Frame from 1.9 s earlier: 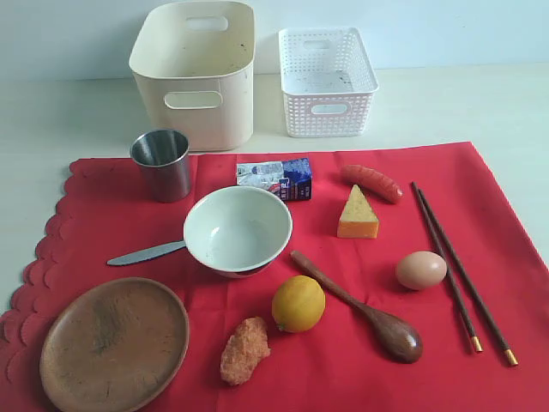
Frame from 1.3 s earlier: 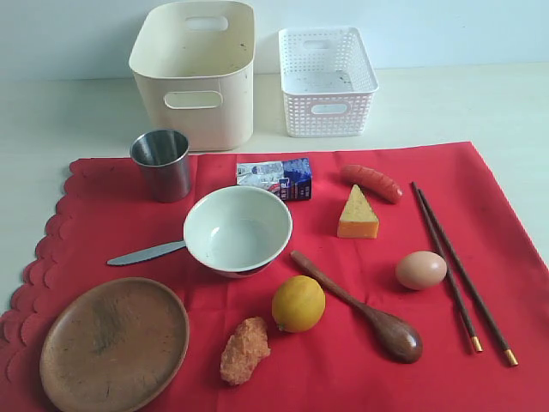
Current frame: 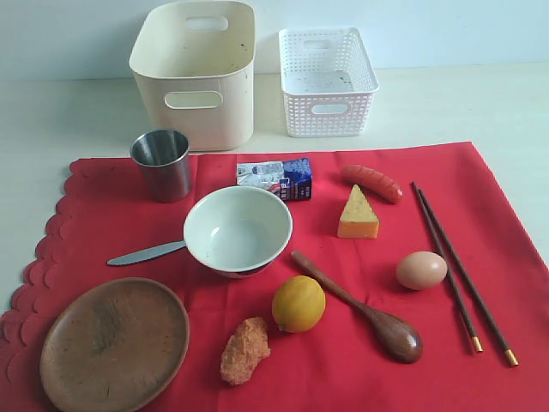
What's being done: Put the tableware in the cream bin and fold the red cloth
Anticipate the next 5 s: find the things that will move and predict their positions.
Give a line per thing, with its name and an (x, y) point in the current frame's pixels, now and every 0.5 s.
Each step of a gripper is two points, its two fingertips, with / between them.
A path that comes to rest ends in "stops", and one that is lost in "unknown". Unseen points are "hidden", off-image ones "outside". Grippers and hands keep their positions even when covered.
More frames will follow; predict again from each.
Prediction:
red sausage: (372, 182) (372, 182) (372, 182) (372, 182) (372, 182) (372, 182) (377, 174) (370, 113) (364, 52) (356, 49) (347, 85)
robot's right gripper: outside outside (455, 160)/(465, 159) (409, 190)/(450, 183) (387, 179)/(430, 169) (370, 190)/(408, 179) (374, 192)/(394, 184) (377, 171)/(398, 162) (378, 63)/(402, 54) (332, 67)/(352, 59) (328, 84)/(348, 76)

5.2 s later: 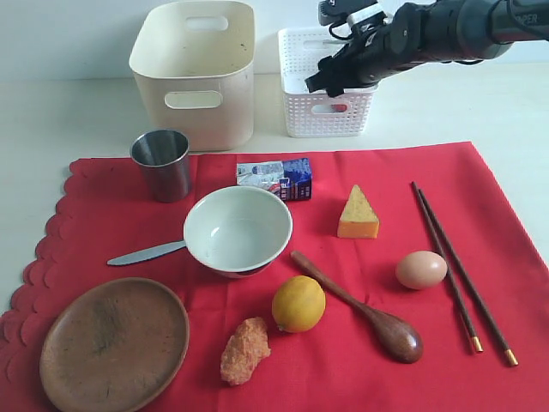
brown egg: (421, 270) (421, 270) (421, 270) (421, 270) (421, 270) (421, 270) (418, 270) (413, 269) (407, 249) (381, 159) (355, 69)
robot's right gripper: (321, 84)/(355, 71) outside (391, 45)/(391, 45) (419, 158)/(419, 158) (400, 231)/(410, 218) (390, 269)/(418, 225) (407, 308)/(421, 260) (404, 296)/(416, 261) (403, 288)/(415, 252) (371, 176)/(397, 145) (332, 92)/(363, 70)

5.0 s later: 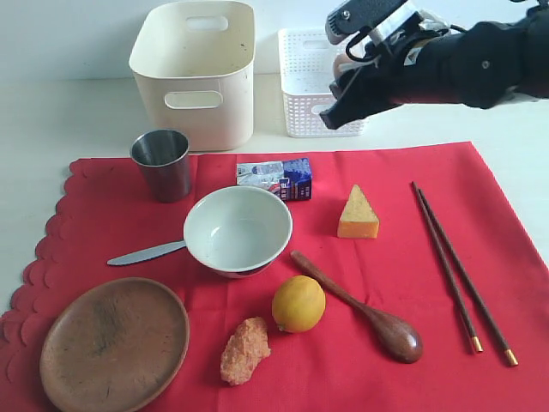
brown egg: (355, 69) (333, 47) (331, 74) (332, 100) (339, 80) (336, 77) (331, 72) hidden (336, 77) stops
robot's right gripper: (332, 92)/(363, 70) (309, 61)/(337, 45) (311, 74)/(339, 61) (307, 75)/(344, 57) (306, 53)/(346, 33) (336, 18)/outside (366, 94)/(366, 94) (299, 210)/(319, 179) (271, 316)/(298, 255) (278, 330)/(300, 281) (282, 329)/(304, 278)

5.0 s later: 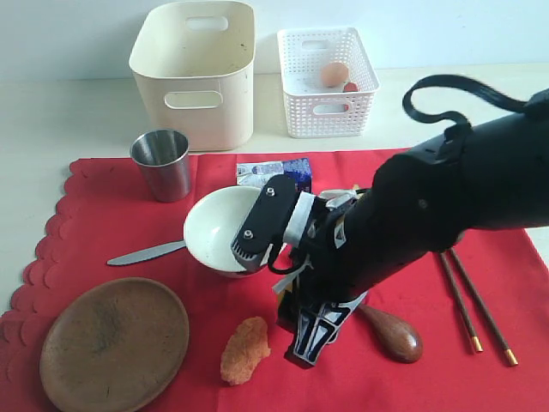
yellow lemon: (304, 300) (385, 158) hidden hidden hidden hidden (323, 100) (319, 98) (323, 103) hidden hidden
robot's right gripper: (282, 329)/(304, 278) (380, 136)/(426, 99) (383, 100)/(430, 75) (329, 86)/(367, 63) (328, 78)/(362, 56) (319, 83)/(352, 61) (310, 84)/(348, 56) (355, 6)/outside outside outside (314, 93)/(315, 93)

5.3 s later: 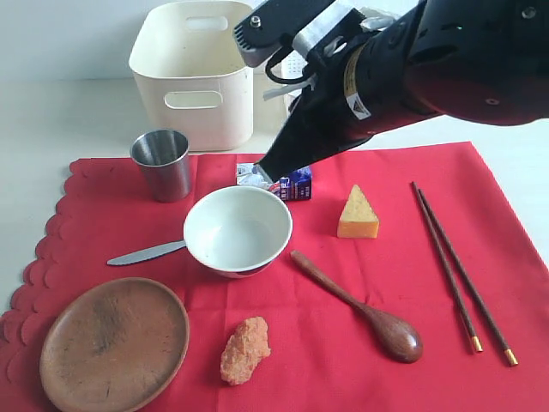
fried chicken piece: (244, 351) (244, 351) (244, 351) (244, 351) (239, 347) (232, 333) (225, 304) (293, 148) (361, 44) (354, 37) (331, 56)
robot's right gripper: (295, 129)/(306, 120) (261, 207)/(317, 167) (222, 298)/(275, 250) (213, 370)/(262, 308) (217, 380)/(265, 321) (226, 367)/(255, 331) (220, 339)/(246, 305) (275, 181)/(305, 156) (349, 59)/(382, 48) (349, 75)/(376, 66) (319, 81)/(343, 71)

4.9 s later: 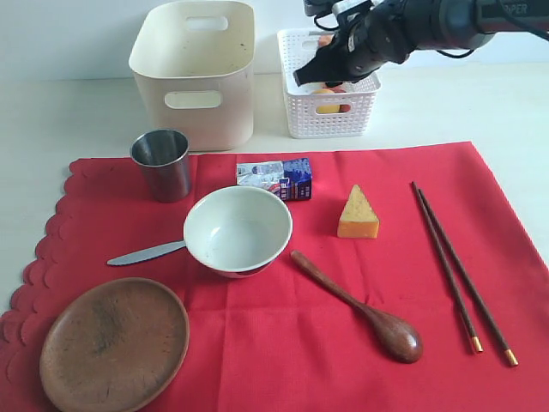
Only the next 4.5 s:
fried chicken piece: (334, 51) (321, 73) (308, 94) (305, 98) stops
yellow cheese wedge: (358, 215) (358, 215) (358, 215) (358, 215) (358, 215) (358, 215) (359, 215) (359, 215) (359, 215) (371, 156)
robot's right gripper: (321, 75)/(346, 66) (306, 83)/(350, 66) (329, 47)/(372, 29) (382, 4)/(382, 4) (385, 94)/(386, 93) (335, 166)/(361, 157) (324, 220)/(373, 201) (329, 223)/(362, 210) (329, 223)/(363, 210) (333, 180)/(369, 166)

